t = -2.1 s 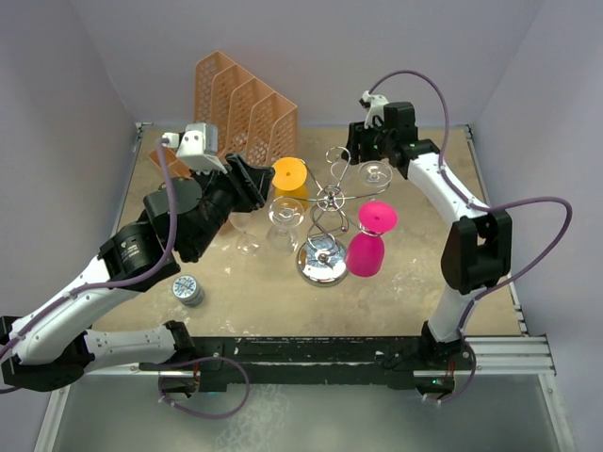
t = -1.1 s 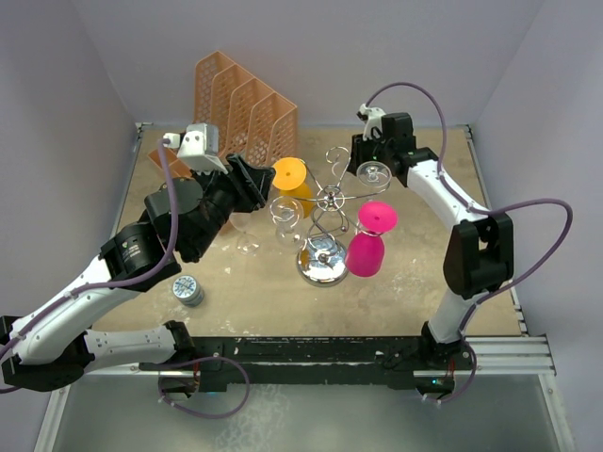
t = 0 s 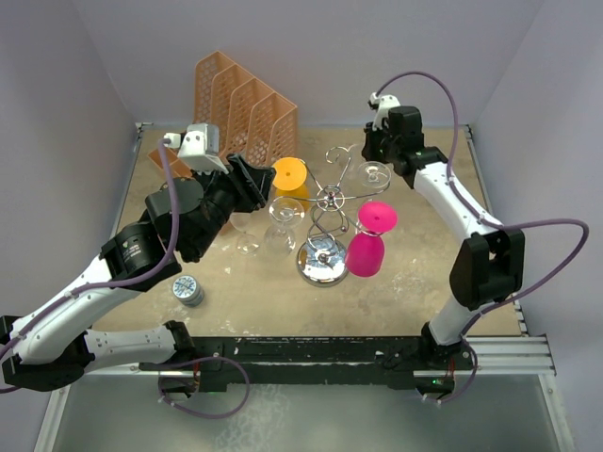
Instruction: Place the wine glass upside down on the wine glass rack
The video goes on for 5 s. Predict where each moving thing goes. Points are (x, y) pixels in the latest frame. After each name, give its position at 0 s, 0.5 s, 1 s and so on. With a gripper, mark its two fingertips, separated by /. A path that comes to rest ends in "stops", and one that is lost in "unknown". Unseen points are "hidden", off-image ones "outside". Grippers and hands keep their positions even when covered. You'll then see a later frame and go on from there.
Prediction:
clear wine glass: (357, 157) (365, 128) (375, 93) (359, 98) (353, 100) (346, 102) (336, 101) (307, 89) (306, 90) (323, 99) (330, 111)
robot's left gripper: (257, 169)/(273, 169) (265, 165)/(281, 165) (298, 138)/(317, 136) (321, 102)/(333, 93) (331, 89)/(333, 77) (329, 81)/(329, 79) (315, 73)/(315, 72) (281, 56)/(282, 55) (298, 62)/(300, 62) (331, 79)/(333, 80) (342, 95)/(344, 97)
robot's right gripper: (364, 152)/(366, 152) (378, 122)/(379, 122) (406, 88)/(407, 88) (398, 97)/(400, 96) (395, 103)/(397, 103) (386, 106)/(388, 105) (381, 113)/(394, 105) (387, 119)/(405, 113) (380, 118)/(397, 113) (377, 114)/(385, 108) (359, 105)/(363, 105)

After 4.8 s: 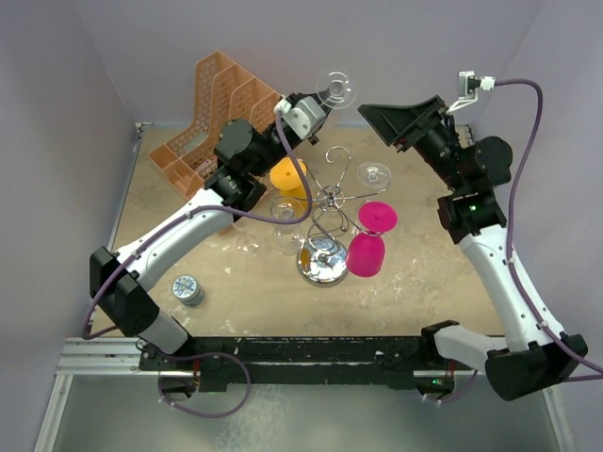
clear wine glass: (329, 107) (331, 116) (332, 117) (338, 122) (347, 112) (344, 114) (337, 121) (330, 133) (324, 149) (324, 158) (324, 165)
robot's left gripper: (340, 89)/(341, 91) (344, 97)/(345, 99) (344, 97)/(345, 99) (348, 108)/(349, 111) (304, 87)/(321, 104) (225, 105)/(247, 111) (192, 173)/(212, 174) (190, 178)/(210, 179) stops
robot's right gripper: (362, 106)/(367, 105) (358, 104)/(361, 103) (356, 101)/(359, 101) (352, 104)/(352, 104) (361, 96)/(361, 96) (355, 98)/(355, 98) (342, 103)/(342, 103) (328, 118)/(329, 118) (324, 133)/(324, 133) (325, 142)/(325, 143) (326, 150)/(326, 150)

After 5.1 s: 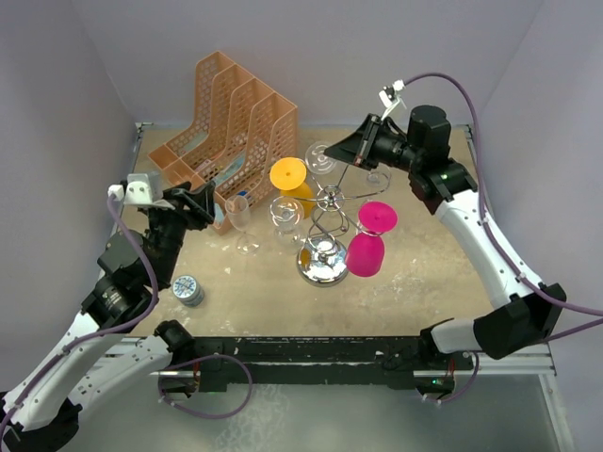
robot's left gripper: (192, 180)/(212, 180) (188, 180)/(208, 180) (189, 180)/(209, 180) (190, 180)/(210, 181) (190, 180)/(210, 181) (189, 180)/(209, 180) (198, 181)/(221, 179) (211, 196)/(228, 192) (219, 198)/(229, 196) (221, 206)/(227, 205) (226, 205)/(227, 205)
robot's right gripper: (327, 151)/(327, 151) (338, 148)/(338, 148) (344, 137)/(344, 137) (338, 139)/(338, 139) (338, 141)/(339, 141) (337, 140)/(344, 142) (336, 126)/(355, 130) (360, 121)/(380, 121) (373, 129)/(394, 129) (375, 131)/(397, 130) (378, 132)/(400, 132)

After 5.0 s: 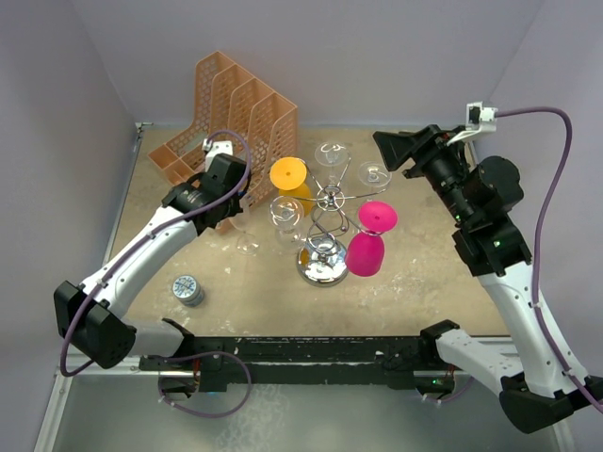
tall clear flute glass: (242, 223) (223, 198) (204, 170) (207, 105) (272, 73) (321, 63) (351, 81) (354, 83) (361, 91) (381, 91) (431, 91)
robot's left gripper: (226, 205)/(227, 205) (220, 201)/(221, 201) (179, 165)/(180, 164) (167, 112)/(168, 111) (225, 79)/(226, 79) (275, 72)/(276, 72) (302, 83)/(303, 83) (307, 89)/(308, 89) (306, 99)/(309, 99) (286, 116)/(296, 116) (307, 109)/(316, 111)
robot's right gripper: (378, 132)/(400, 131) (379, 131)/(400, 131) (370, 124)/(393, 122) (354, 114)/(368, 110) (361, 103)/(361, 108) (380, 76)/(369, 87) (377, 67)/(368, 77) (378, 67)/(372, 72) (374, 66)/(372, 68) (390, 65)/(389, 66) (439, 64)/(443, 63)

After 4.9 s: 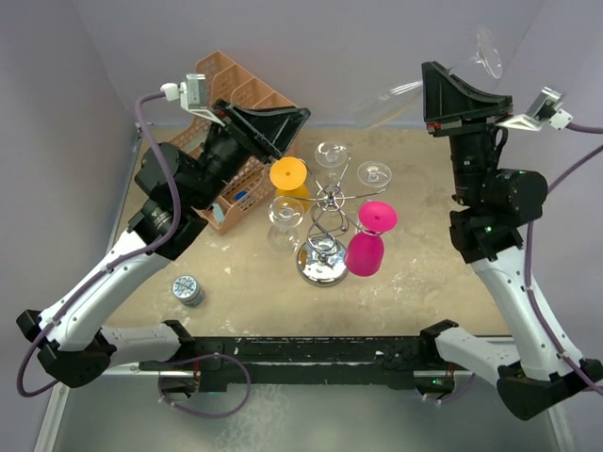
tall clear flute glass: (422, 89) (461, 101) (430, 112) (423, 126) (420, 141) (416, 150) (405, 148) (396, 172) (381, 202) (356, 231) (343, 247)
robot's left gripper: (297, 107)/(307, 109) (339, 109)/(343, 111) (370, 113)/(370, 112) (383, 117)/(383, 113) (397, 129)/(397, 128) (401, 137)/(401, 137) (381, 134)/(381, 134) (369, 158)/(369, 157) (353, 185)/(352, 184) (336, 215)/(336, 214) (338, 231)/(338, 231)
robot's right gripper: (430, 61)/(433, 61) (453, 86)/(459, 84) (427, 103)/(433, 99) (405, 124)/(410, 120) (400, 136)/(405, 131) (403, 150)/(418, 136) (423, 193)/(461, 156) (446, 169)/(489, 136) (440, 106)/(474, 98) (438, 101)/(467, 103) (442, 109)/(471, 113)

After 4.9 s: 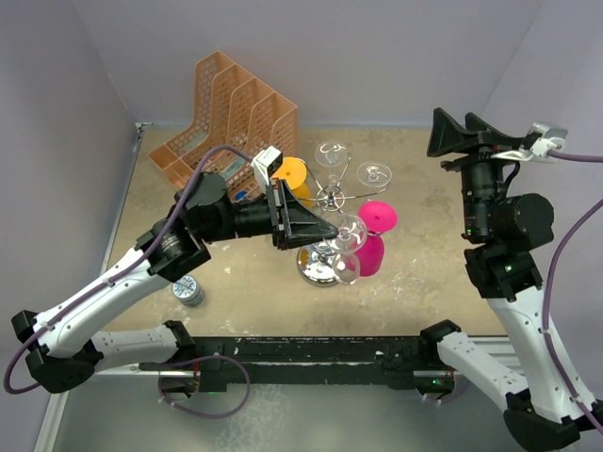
tall clear flute glass: (345, 250) (337, 238) (330, 228) (324, 223) (322, 233) (321, 243) (319, 249) stops
robot's left gripper: (337, 231)/(337, 231) (341, 225)/(342, 224) (332, 216)/(332, 216) (318, 209)/(319, 209) (313, 218)/(314, 217) (316, 233)/(316, 232) (321, 237)/(322, 236) (324, 235)/(325, 234) (323, 233)/(327, 231) (322, 230)/(328, 229) (325, 225)/(331, 224)
robot's right gripper: (440, 107)/(469, 111) (447, 113)/(475, 117) (446, 117)/(474, 120) (447, 118)/(475, 122) (447, 118)/(474, 122) (445, 118)/(472, 122) (445, 120)/(472, 125) (447, 123)/(474, 128) (449, 125)/(477, 131) (446, 129)/(474, 134) (445, 130)/(473, 135)

